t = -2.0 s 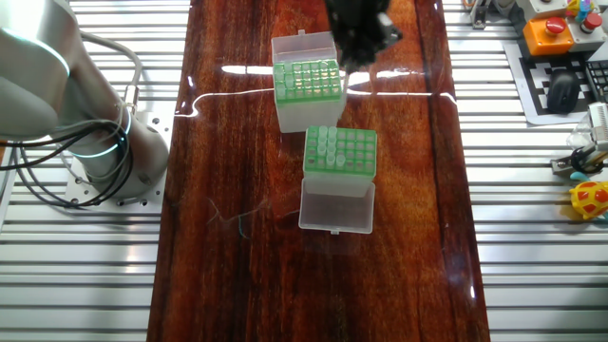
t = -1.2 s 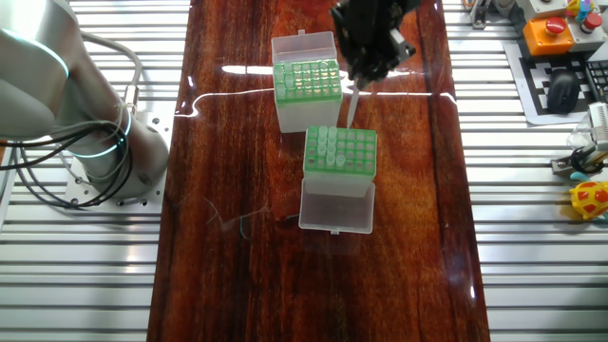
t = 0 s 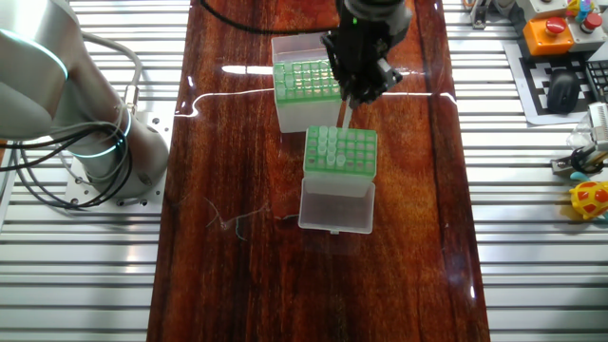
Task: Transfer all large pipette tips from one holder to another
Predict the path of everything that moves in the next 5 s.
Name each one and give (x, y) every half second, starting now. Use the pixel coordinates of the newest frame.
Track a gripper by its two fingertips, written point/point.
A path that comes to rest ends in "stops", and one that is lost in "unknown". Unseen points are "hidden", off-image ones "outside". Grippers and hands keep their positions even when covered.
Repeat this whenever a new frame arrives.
large translucent pipette tip: (347, 119) (345, 128) (343, 143) stops
gripper: (349, 100)/(353, 104) (348, 105)/(353, 110) (338, 93)/(353, 110) (312, 72)/(325, 89) (314, 73)/(328, 89) (296, 56)/(310, 69) (293, 55)/(308, 69) (289, 51)/(303, 63) (280, 55)/(295, 68) (279, 59)/(293, 71) (284, 64)/(291, 70)

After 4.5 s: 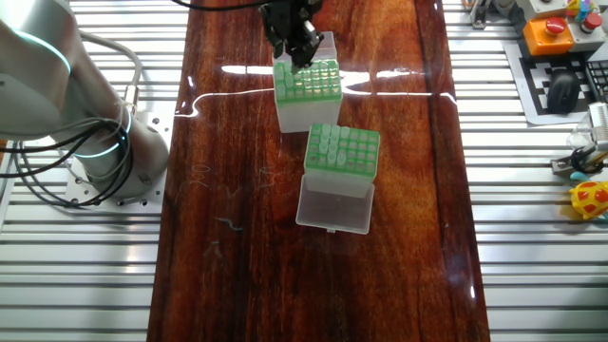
clear tip box with green rack: (307, 84) (308, 83) (310, 83) (317, 82) (321, 82) stops
large translucent pipette tip: (289, 82) (291, 81) (293, 81) (300, 76) (304, 68) (307, 56) (309, 42) (312, 37) (315, 35) (319, 38) (326, 51)
large translucent pipette tip: (281, 91) (283, 91) (285, 90) (291, 87) (294, 86) stops
gripper: (279, 59)/(293, 71) (284, 64)/(291, 70) (292, 62)/(295, 66) (299, 55)/(302, 58) (304, 44)/(307, 48) (307, 33)/(310, 37) (309, 18)/(312, 22) (315, 11)/(318, 15) (317, 9)/(321, 13) (317, 10)/(320, 14) (332, 37)/(336, 41)

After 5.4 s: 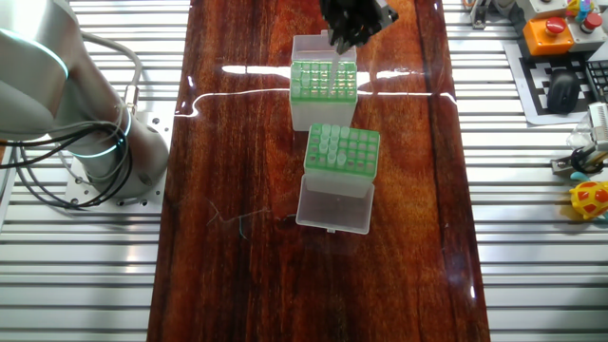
large translucent pipette tip: (335, 67) (335, 77) (336, 95) (338, 106) (344, 109) (345, 116) (347, 118) (348, 119) (347, 120) (345, 124) (343, 136)
gripper: (336, 44)/(340, 48) (337, 55)/(341, 59) (339, 82)/(343, 86) (337, 81)/(342, 86) (344, 87)/(348, 91) (344, 96)/(349, 100) (348, 98)/(352, 102) (349, 98)/(353, 102) (345, 100)/(349, 104) (343, 105)/(348, 108) (340, 110)/(346, 115)

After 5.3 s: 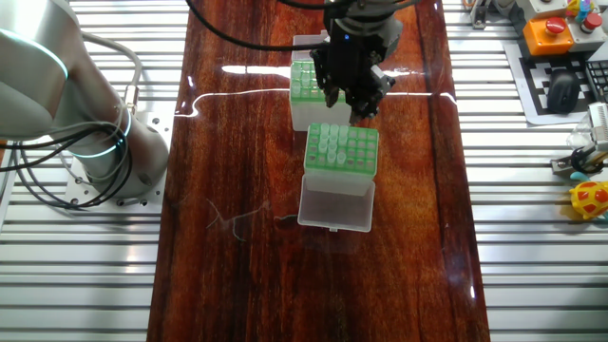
gripper: (335, 106)/(351, 118) (333, 83)/(351, 99) (315, 61)/(330, 77) (317, 60)/(331, 76) (311, 48)/(322, 65) (306, 47)/(315, 64) (305, 51)/(313, 68) (300, 57)/(307, 74) (300, 62)/(304, 71) (286, 65)/(289, 74) (292, 65)/(295, 74)

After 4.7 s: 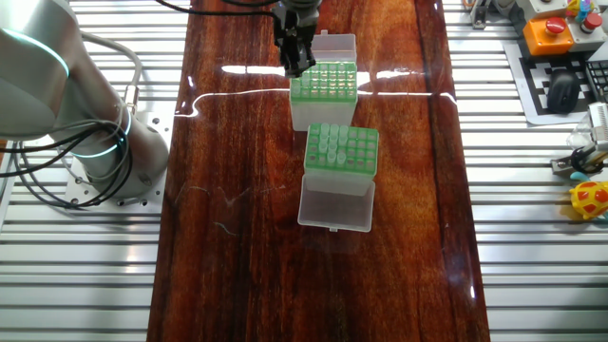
large translucent pipette tip: (296, 87) (296, 87) (297, 87) (298, 87) (299, 85) (300, 76) (300, 65) (301, 55) (300, 46) (299, 39) (302, 41)
gripper: (286, 66)/(289, 75) (293, 65)/(296, 74) (294, 67)/(297, 76) (296, 70)/(298, 74) (298, 65)/(299, 69) (300, 56)/(301, 59) (301, 43)/(302, 47) (301, 32)/(302, 36) (300, 21)/(302, 25) (296, 11)/(298, 15) (296, 15)/(299, 19)

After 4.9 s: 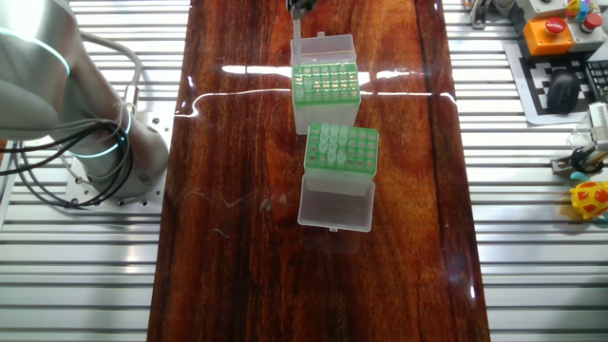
large translucent pipette tip: (297, 38) (322, 53) (328, 64) (330, 85) (335, 94) (341, 103) (343, 111) (341, 120) (339, 125) (339, 129) (338, 135)
gripper: (295, 12)/(297, 15) (324, 31)/(327, 35) (328, 38)/(332, 41) (327, 71)/(331, 74) (325, 85)/(329, 89) (341, 83)/(345, 87) (343, 88)/(347, 92) (340, 98)/(344, 102) (339, 104)/(342, 107) (338, 107)/(341, 111) (336, 111)/(340, 115)

